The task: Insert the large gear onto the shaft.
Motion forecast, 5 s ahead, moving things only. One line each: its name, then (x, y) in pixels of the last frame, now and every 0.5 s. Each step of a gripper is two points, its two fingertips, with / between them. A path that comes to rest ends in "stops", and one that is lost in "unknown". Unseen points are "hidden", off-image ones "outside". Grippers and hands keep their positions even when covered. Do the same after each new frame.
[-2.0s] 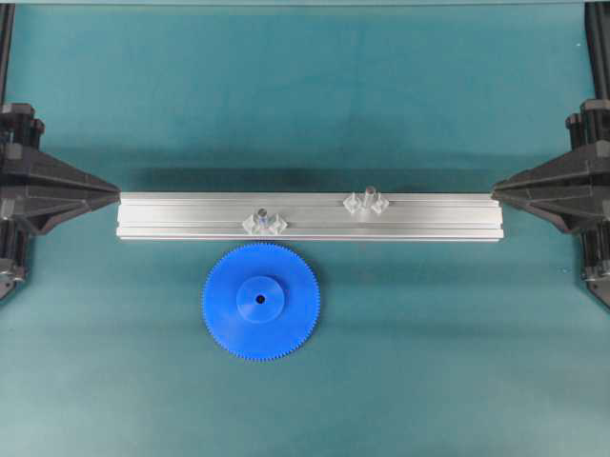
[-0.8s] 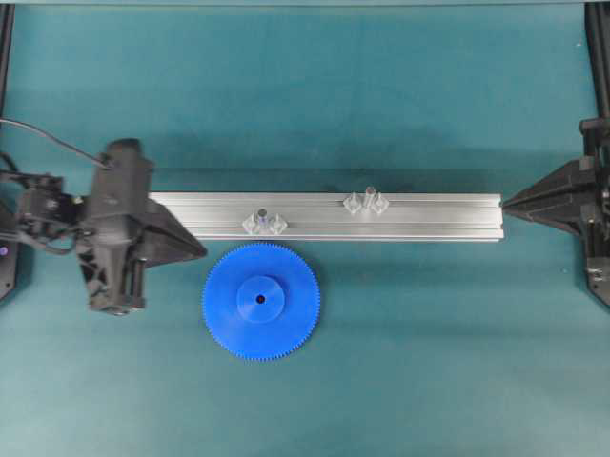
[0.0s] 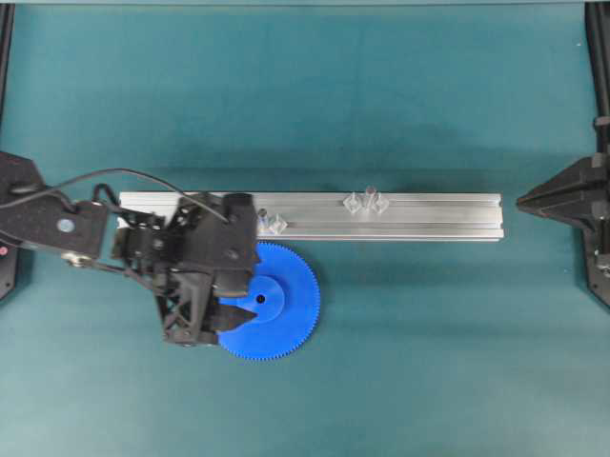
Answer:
large blue gear: (260, 301) (260, 301) (260, 301) (260, 301) (260, 301) (260, 301) (269, 290) (292, 262) (314, 234) (339, 213) (368, 203)
robot's left gripper: (259, 254)/(253, 321) (274, 266)/(269, 329) (272, 270)/(268, 331) (272, 269)/(268, 329) (275, 268)/(271, 328) (273, 273)/(270, 324) (275, 273)/(271, 325) (281, 262)/(277, 316) (317, 226)/(311, 287) (352, 185)/(343, 244) (387, 178)/(376, 233)

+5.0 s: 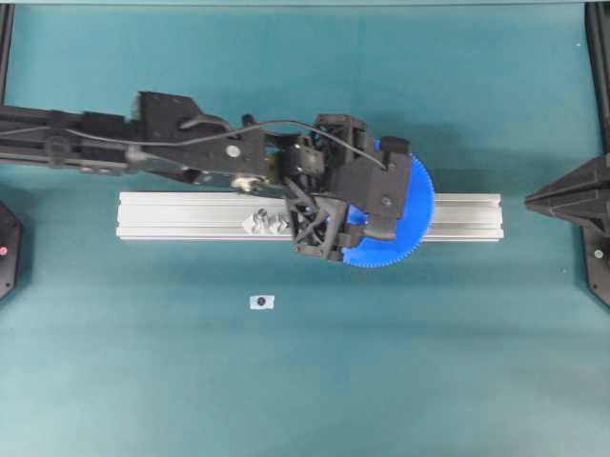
large blue gear: (370, 203) (375, 202) (377, 200) (375, 196) (373, 191) stops
robot's left gripper: (388, 178)/(377, 233) (396, 172)/(387, 227) (383, 162)/(374, 216) (378, 151)/(373, 205) (373, 153)/(371, 206) (364, 171)/(362, 225) (357, 172)/(354, 226) (371, 170)/(367, 225) (371, 166)/(367, 226) (392, 156)/(388, 219) (394, 158)/(386, 220)

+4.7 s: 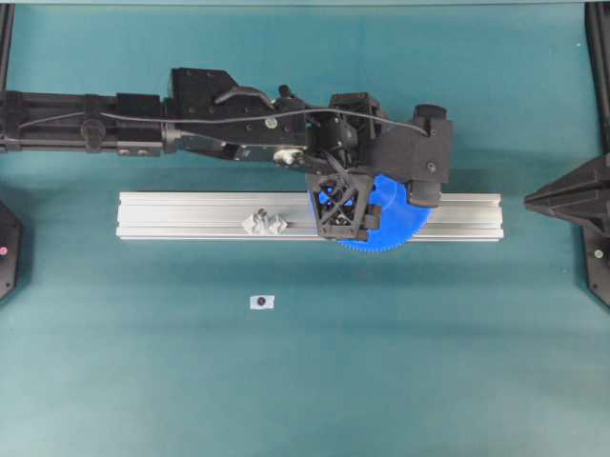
robot's left gripper: (391, 157)/(385, 220) (391, 166)/(384, 223) (384, 167)/(376, 224) (385, 163)/(377, 221) (391, 165)/(381, 223) (405, 162)/(394, 221) (412, 169)/(404, 201) (390, 187)/(389, 190) (382, 188)/(382, 191) (377, 176)/(376, 179) (382, 190)/(381, 193)

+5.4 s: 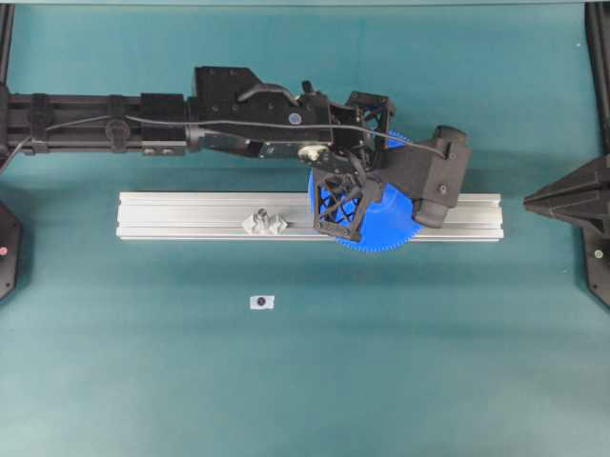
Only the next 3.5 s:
robot's left gripper: (385, 188)/(384, 191) (390, 182)/(390, 185) (387, 184)/(386, 187) (387, 188)/(386, 191) (385, 198)/(385, 201) (401, 175)/(401, 178) (392, 189)/(391, 191) (378, 187)/(377, 190)

